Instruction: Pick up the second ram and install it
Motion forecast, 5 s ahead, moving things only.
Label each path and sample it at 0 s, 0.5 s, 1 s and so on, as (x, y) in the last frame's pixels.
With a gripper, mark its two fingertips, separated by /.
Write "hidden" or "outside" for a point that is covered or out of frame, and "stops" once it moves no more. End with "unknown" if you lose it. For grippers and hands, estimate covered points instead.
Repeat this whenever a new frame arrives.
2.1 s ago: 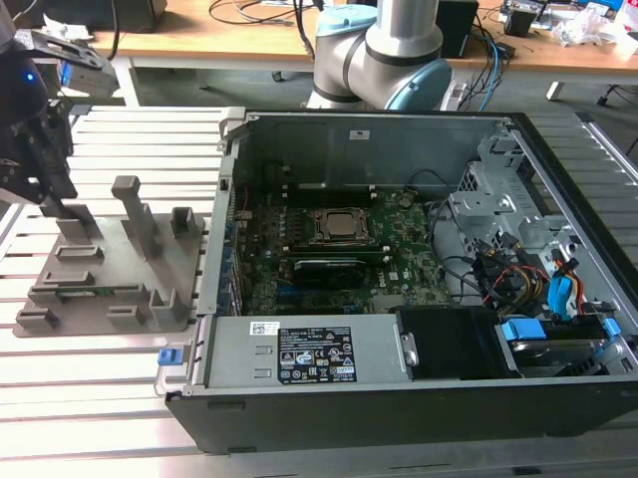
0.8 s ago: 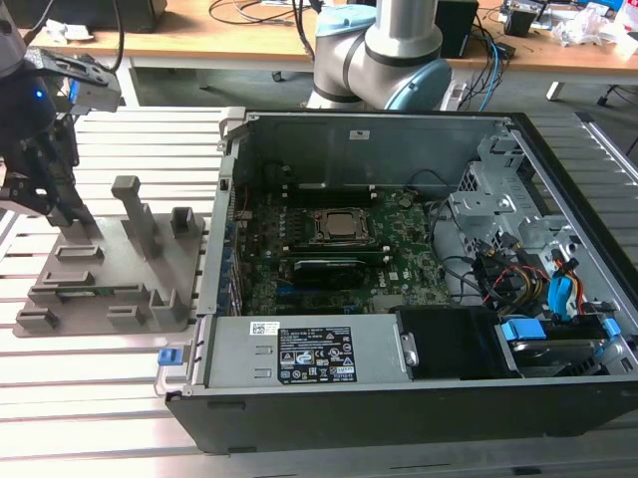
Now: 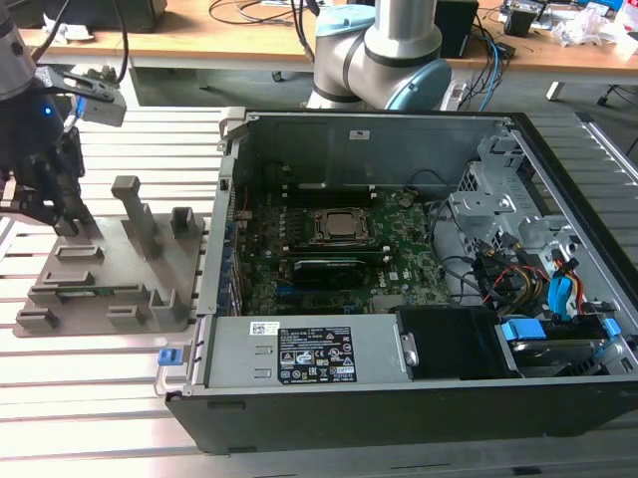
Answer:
gripper: (76, 230)/(68, 247) (79, 235)/(71, 252) (82, 240)/(75, 257) (84, 243)/(77, 260) (86, 247)/(79, 263) (88, 249)/(81, 266) (90, 253)/(83, 269) (91, 255)/(85, 272) (93, 258)/(86, 275) (95, 261)/(88, 278) (96, 266)/(89, 282)

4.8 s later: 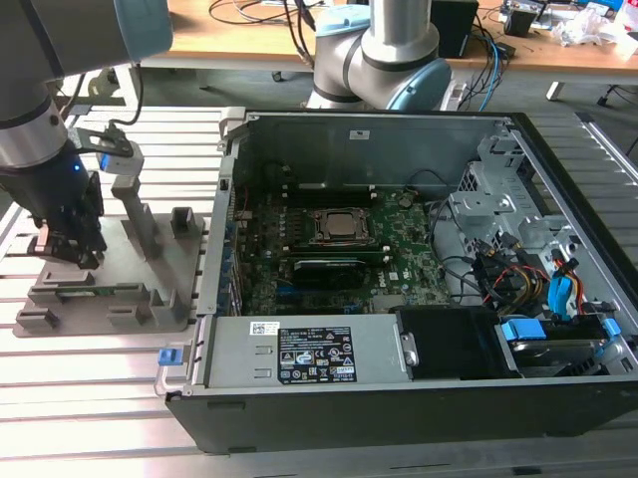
green RAM stick: (88, 292) (88, 292) (88, 292) (88, 292) (88, 291) (88, 290) (88, 290) (88, 290) (87, 289) (86, 286) (81, 280)
gripper: (96, 263)/(89, 280) (94, 272)/(87, 289) (90, 289)/(83, 306) (94, 292)/(88, 310) (94, 295)/(89, 312) (93, 301)/(91, 306) (92, 303)/(91, 305) (92, 303)/(92, 305) (92, 303)/(92, 305) (91, 301)/(90, 303) (87, 295)/(86, 298)

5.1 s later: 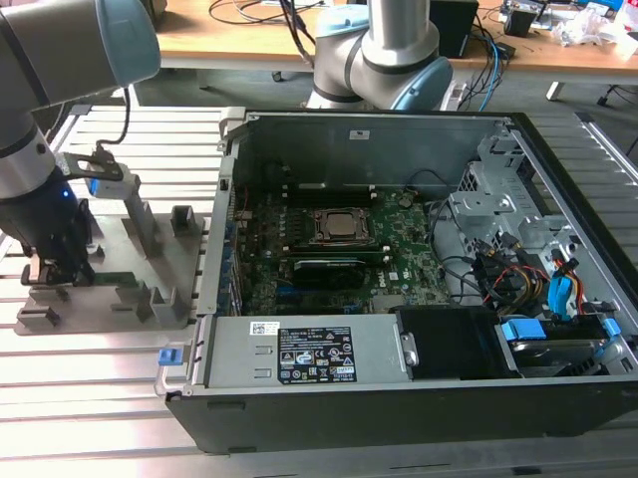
green RAM stick: (80, 279) (77, 274) (73, 270) (69, 264) (65, 258) (60, 253) (56, 246) (50, 239) (44, 230) (38, 221) (32, 211)
gripper: (86, 294)/(85, 296) (83, 289)/(82, 292) (80, 285)/(79, 287) (76, 280)/(75, 282) (72, 275)/(71, 277) (69, 270)/(68, 273) (65, 265)/(64, 267) (61, 258)/(60, 261) (54, 248)/(53, 251) (49, 241)/(48, 244) (43, 232)/(42, 235)

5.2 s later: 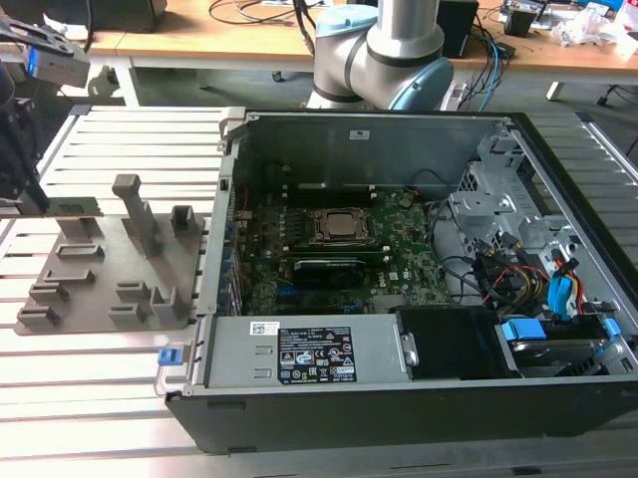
green RAM stick: (30, 207) (26, 201) (19, 192) (12, 181) (4, 167) (13, 164) (29, 164) (46, 164) (62, 164) (78, 164) (99, 164)
gripper: (40, 229)/(39, 231) (34, 220)/(33, 223) (28, 210)/(26, 213) (22, 203)/(21, 206) (12, 188)/(10, 191) (12, 187)/(11, 190) (37, 187)/(35, 189) (53, 186)/(52, 189) (70, 186)/(69, 189) (87, 185)/(86, 188) (106, 185)/(105, 188)

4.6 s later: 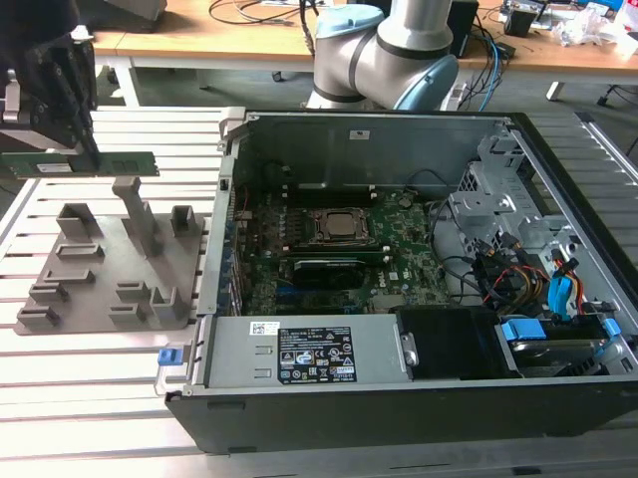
green RAM stick: (81, 164) (104, 164) (127, 164) (150, 164) (172, 164) (190, 164) (204, 164) (219, 164) (238, 164) (267, 164) (296, 163)
gripper: (90, 185)/(89, 188) (109, 185)/(108, 187) (124, 184)/(123, 187) (146, 184)/(146, 187) (170, 183)/(170, 186) (191, 183)/(190, 185) (208, 182)/(207, 185) (222, 182)/(222, 184) (240, 181)/(239, 184) (260, 180)/(260, 183) (290, 179)/(290, 181)

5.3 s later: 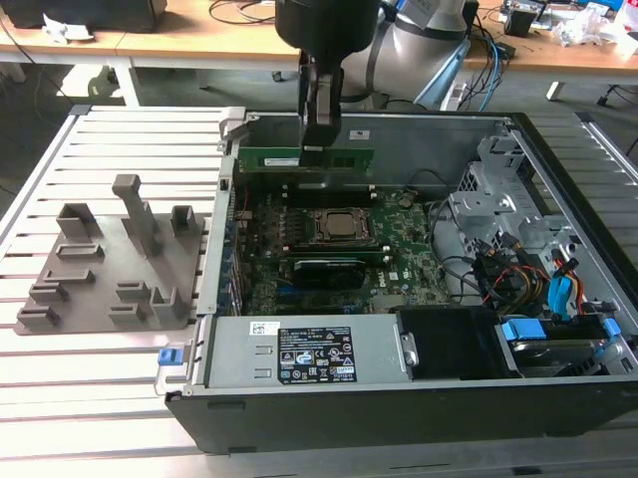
green RAM stick: (306, 160) (321, 158) (336, 161) (351, 167) (353, 174) (356, 180) (358, 187) (359, 189) stops
gripper: (303, 176)/(303, 179) (318, 173)/(318, 175) (335, 169)/(335, 171) (349, 178)/(350, 180) (355, 186)/(356, 188) (357, 190)/(358, 192) (359, 195)/(359, 198) (359, 201)/(359, 203) stops

